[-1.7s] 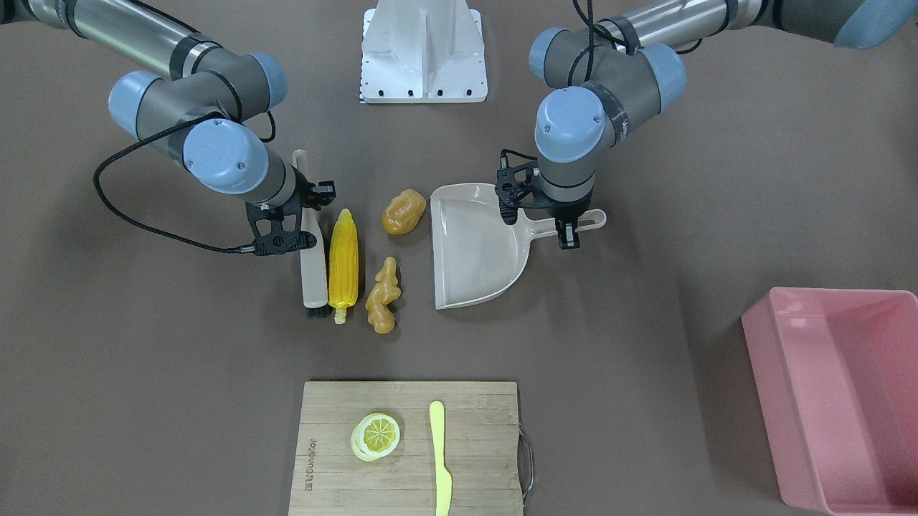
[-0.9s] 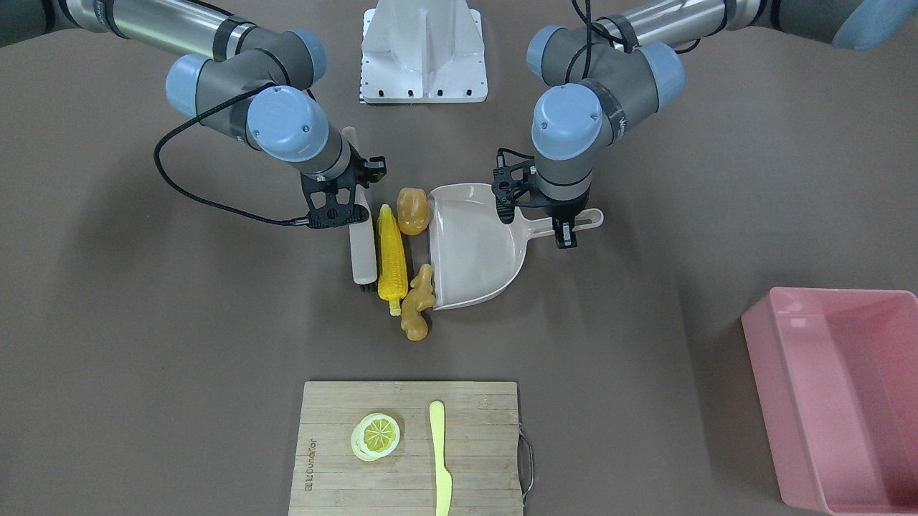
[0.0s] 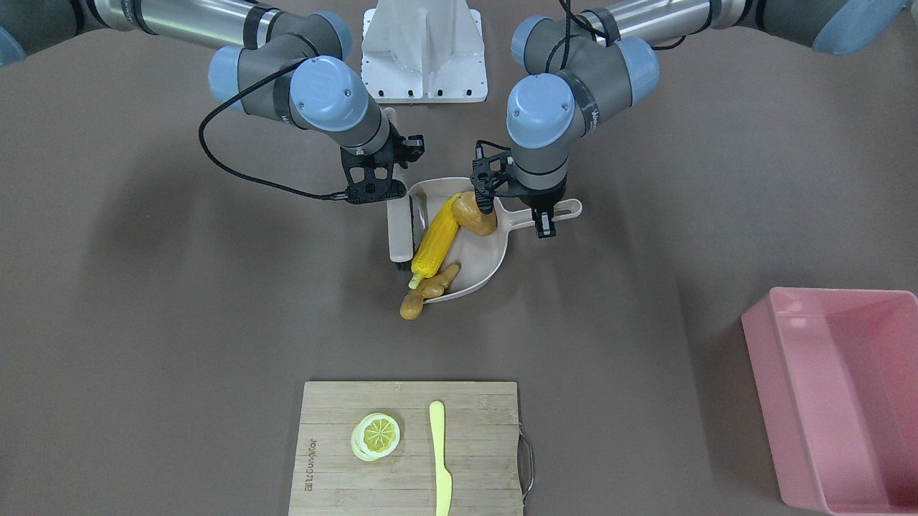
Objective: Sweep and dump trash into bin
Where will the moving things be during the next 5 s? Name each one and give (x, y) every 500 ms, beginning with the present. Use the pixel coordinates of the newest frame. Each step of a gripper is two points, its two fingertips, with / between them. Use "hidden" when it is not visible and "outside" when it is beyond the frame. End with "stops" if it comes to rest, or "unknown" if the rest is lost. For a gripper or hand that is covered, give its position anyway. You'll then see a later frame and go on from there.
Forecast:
white hand brush: (397, 199) (397, 201) (397, 202) (397, 203) (367, 221) (339, 240) (344, 253) (349, 265) (351, 244) (344, 222) (295, 216)
white dustpan: (469, 235) (469, 235) (468, 234) (468, 234) (466, 234) (465, 234) (465, 234) (465, 235) (459, 232) (460, 229) (489, 229)
yellow corn cob: (435, 241) (435, 239) (435, 238) (435, 237) (434, 236) (433, 235) (433, 235) (433, 235) (427, 233) (428, 231) (463, 234)
brown potato: (475, 214) (474, 215) (474, 217) (473, 219) (473, 219) (472, 218) (473, 219) (475, 221) (469, 218) (471, 219) (508, 230)
ginger root: (427, 291) (425, 291) (422, 290) (419, 290) (419, 289) (419, 288) (419, 288) (419, 288) (412, 287) (413, 287) (449, 296)
robot's left gripper: (541, 235)/(539, 219) (541, 235)/(539, 219) (540, 237)/(538, 221) (539, 236)/(536, 220) (536, 234)/(533, 218) (537, 234)/(534, 218) (536, 237)/(534, 221) (539, 241)/(536, 226) (533, 237)/(531, 221) (524, 233)/(521, 217) (516, 229)/(513, 212)
robot's right gripper: (405, 162)/(392, 164) (412, 159)/(399, 161) (406, 165)/(393, 167) (406, 166)/(392, 168) (398, 167)/(385, 170) (343, 207)/(329, 209) (341, 232)/(328, 235) (351, 226)/(337, 229) (359, 202)/(345, 206) (348, 172)/(333, 176) (312, 156)/(297, 160)

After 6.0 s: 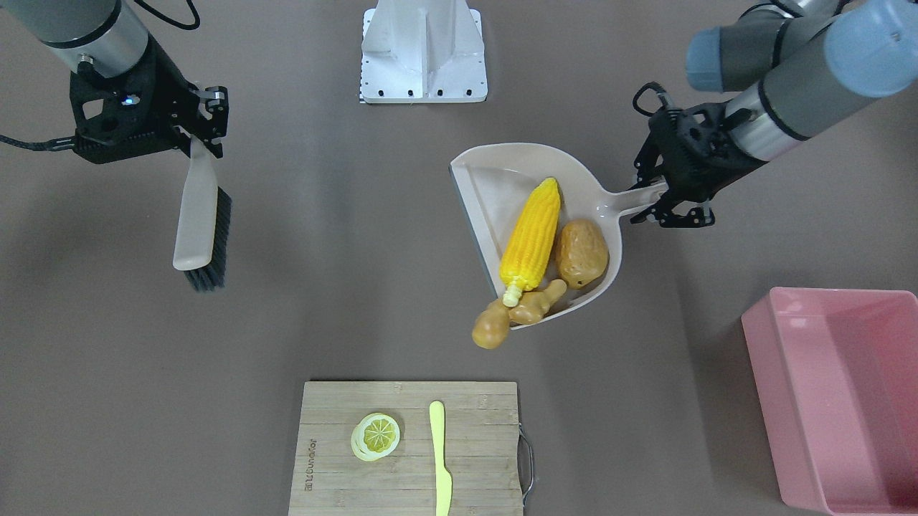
white hand brush: (201, 204) (169, 209) (138, 214) (133, 214) (136, 212) (137, 210) (136, 207) (134, 204) (131, 202) (107, 222) (83, 242)
white dustpan: (544, 228) (689, 238) (835, 248) (896, 258) (916, 263) (915, 256) (912, 257) (906, 263) (896, 268) (788, 259) (679, 249)
yellow corn cob: (531, 239) (685, 253) (840, 267) hidden hidden (822, 314) (815, 315) (804, 316) (793, 317) stops
brown potato: (581, 252) (728, 254) (876, 255) hidden hidden (895, 301) (890, 313) (882, 333) (874, 353) stops
ginger root: (518, 312) (690, 334) (862, 355) (868, 381) (826, 398) (820, 393) stops
robot's left gripper: (632, 222)/(623, 202) (777, 222)/(761, 201) outside/(899, 202) outside outside outside outside outside outside outside (775, 211)/(759, 192)
robot's right gripper: (219, 153)/(201, 157) (166, 166)/(146, 170) (158, 162)/(138, 166) (165, 160)/(145, 164) (166, 160)/(146, 164) (167, 157)/(147, 162) (170, 154)/(150, 158) (174, 148)/(154, 152) (163, 150)/(143, 154) (125, 159)/(105, 163) (98, 204)/(79, 207)

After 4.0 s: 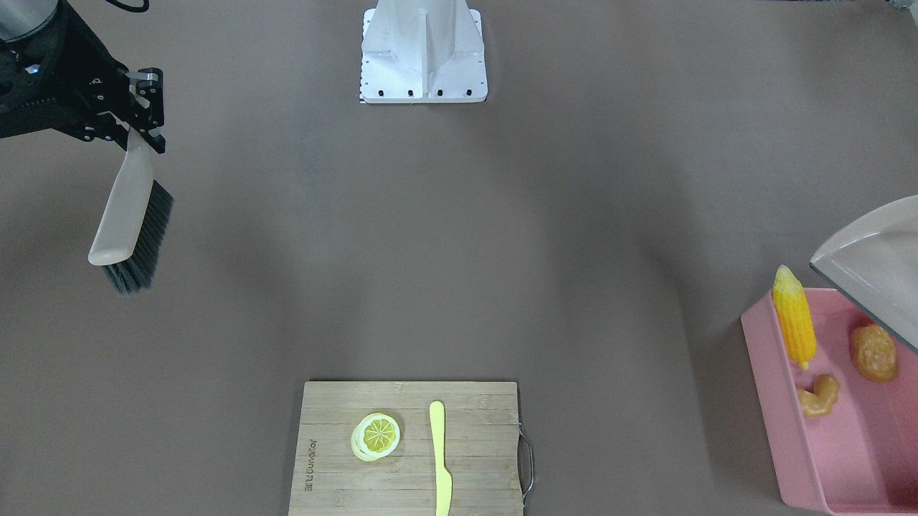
white hand brush: (132, 201) (108, 221) (84, 241) (65, 257) (76, 251) (96, 245) (118, 240) (127, 249) stops
white dustpan: (901, 268) (792, 259) (684, 250) (591, 242) (583, 241) (582, 245) stops
robot's left gripper: outside outside (781, 210)/(765, 191) (670, 226)/(662, 209) (654, 234)/(650, 218) (651, 241)/(644, 216) (636, 252)/(627, 211) (632, 253)/(624, 211) (629, 253)/(621, 212) (627, 249)/(619, 208) (680, 267)/(660, 226)
robot's right gripper: (163, 150)/(143, 154) (127, 158)/(107, 162) (98, 202)/(79, 205) (88, 211)/(71, 212) (97, 206)/(80, 207) (114, 203)/(97, 204) (134, 197)/(118, 199) (138, 212)/(123, 214) (155, 212)/(116, 216) (119, 207)/(58, 212) (19, 216)/outside

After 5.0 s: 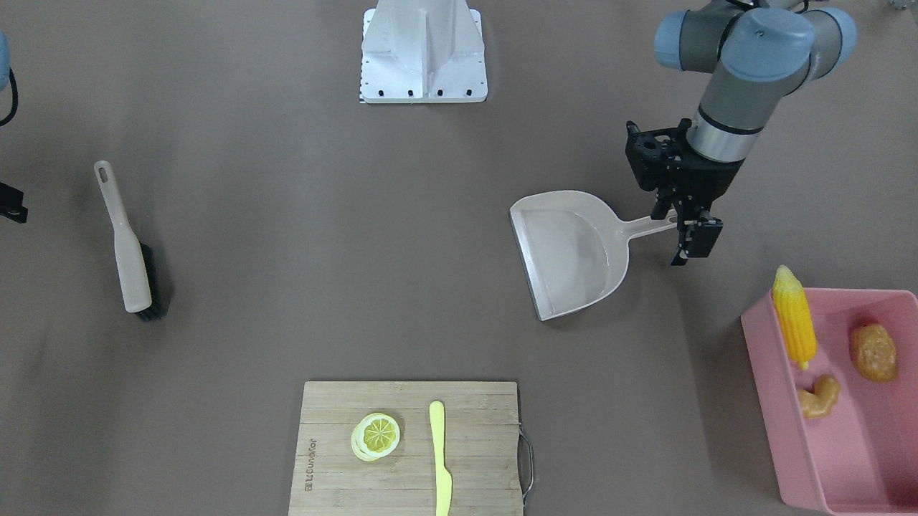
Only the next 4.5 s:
robot's left gripper: (675, 265)/(656, 223) (805, 297)/(738, 265) (878, 298)/(793, 281) outside/(863, 298) outside outside outside outside outside outside
robot's right gripper: (23, 216)/outside outside outside outside outside outside outside outside outside outside

